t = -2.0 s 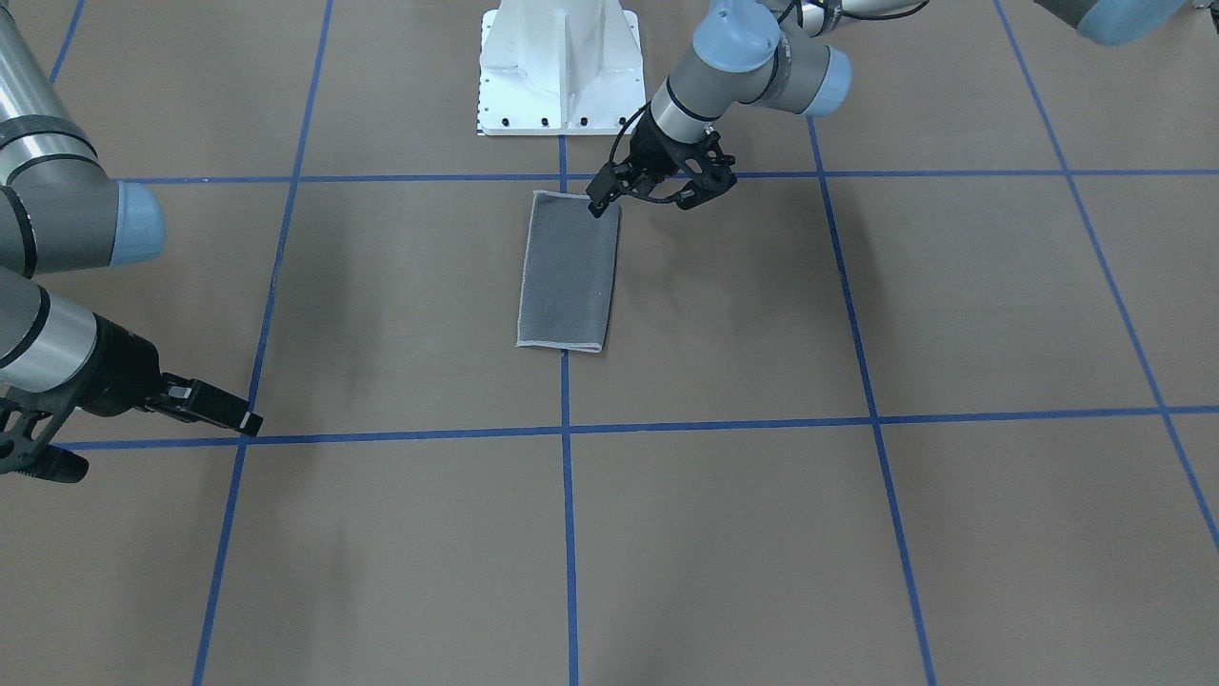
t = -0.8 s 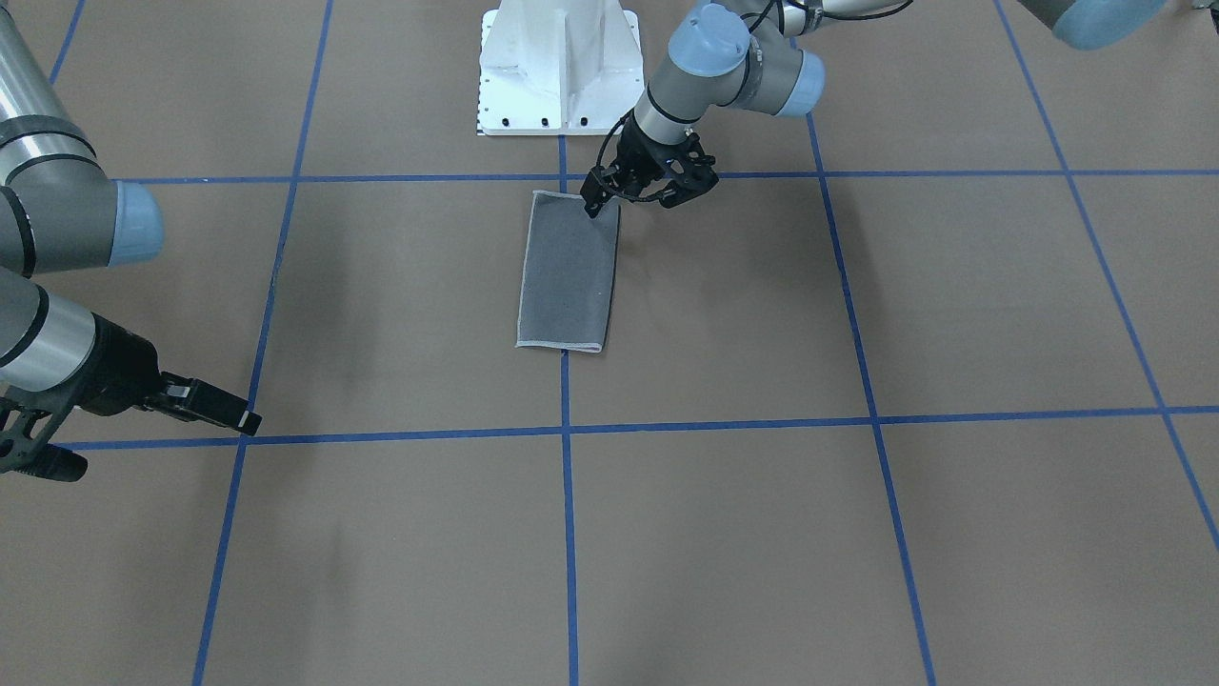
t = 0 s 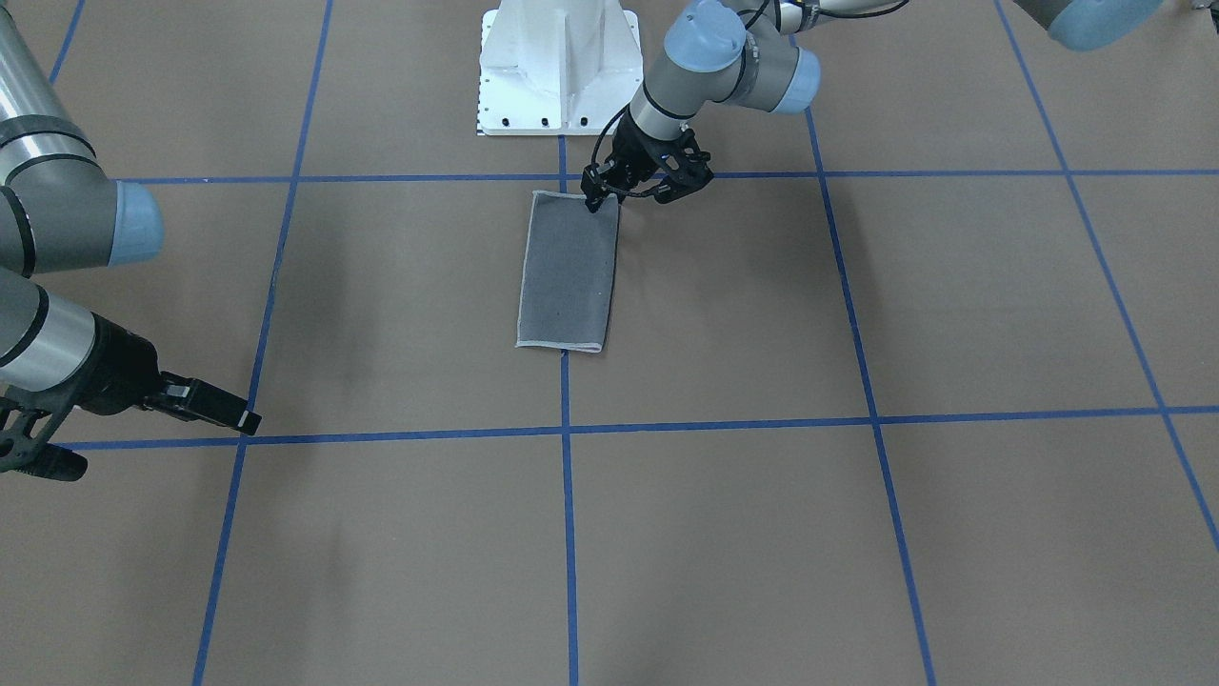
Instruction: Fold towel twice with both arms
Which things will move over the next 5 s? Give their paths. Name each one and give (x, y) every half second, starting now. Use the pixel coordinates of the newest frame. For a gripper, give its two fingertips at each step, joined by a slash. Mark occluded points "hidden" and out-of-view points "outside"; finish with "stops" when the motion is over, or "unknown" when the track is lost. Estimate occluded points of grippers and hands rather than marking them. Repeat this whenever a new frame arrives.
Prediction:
grey towel with pink stripe: (568, 272) (566, 269) (566, 271) (566, 283) (566, 295) (568, 307) (572, 319) (573, 325) stops
robot's left gripper: (607, 203)/(593, 208) (595, 199)/(594, 199) (572, 185)/(571, 185) (559, 230)/(558, 231) (562, 281)/(561, 281) (569, 298)/(568, 298) (583, 320)/(582, 321) (588, 338)/(587, 338) (577, 352)/(577, 353) (583, 353)/(572, 364) (598, 340)/(562, 374)

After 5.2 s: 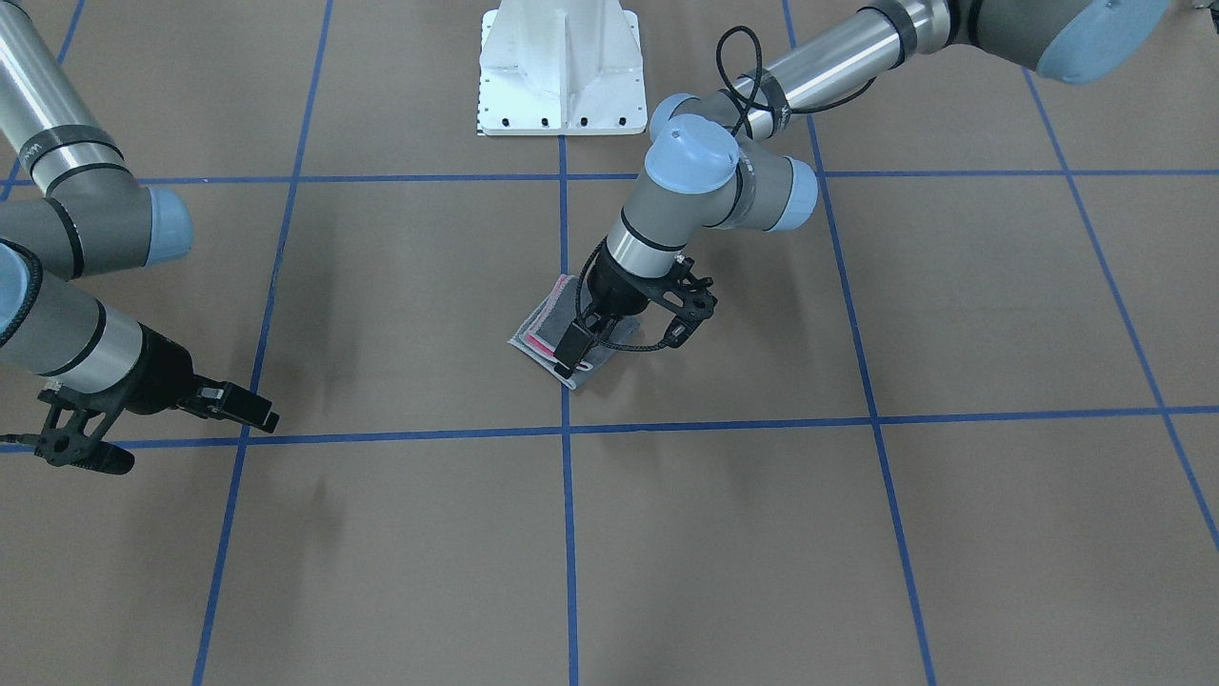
robot's left gripper: (597, 339)/(561, 373) (584, 349)/(548, 384) (593, 376)/(558, 413) (598, 393)/(564, 431) (643, 434)/(599, 474) (797, 431)/(731, 458) (1015, 373)/(927, 383) (1138, 321)/(1054, 321) outside/(1186, 273) outside/(1217, 277) outside
robot's right gripper: (275, 423)/(216, 411) (273, 428)/(214, 417) (278, 429)/(219, 417) (271, 434)/(212, 422) (222, 451)/(162, 439) (81, 474)/(7, 466) outside outside outside outside outside

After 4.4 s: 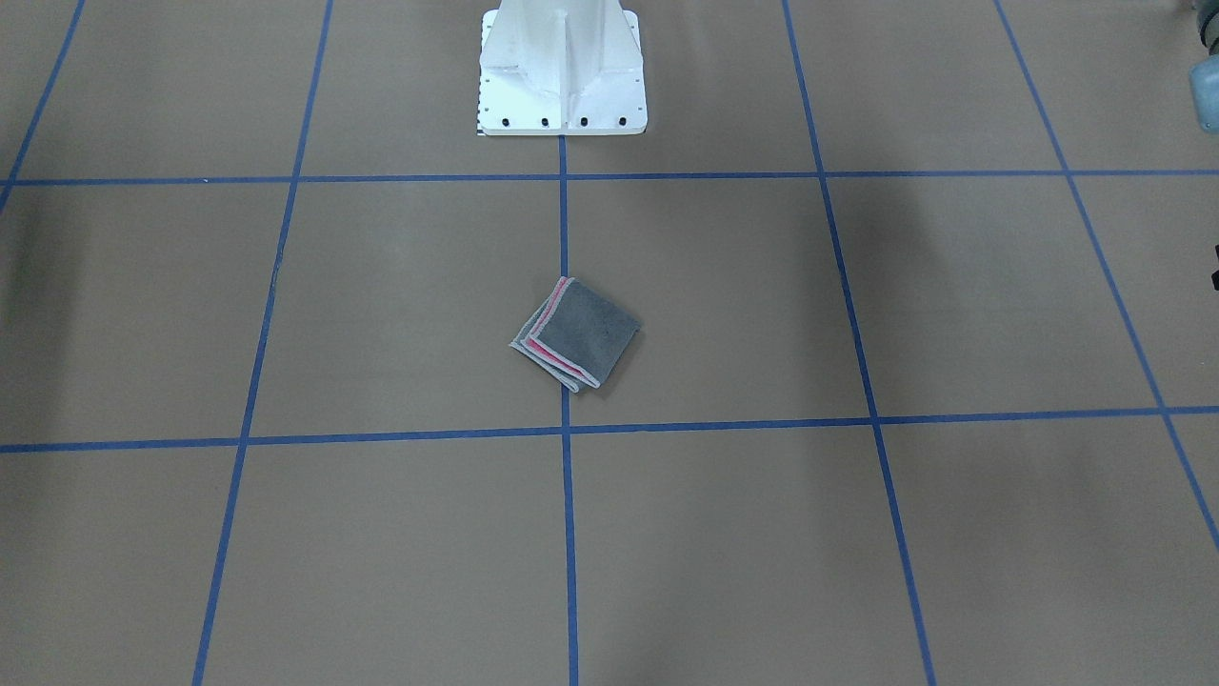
robot's left gripper: outside/(1215, 284) outside outside outside outside outside outside outside outside stops

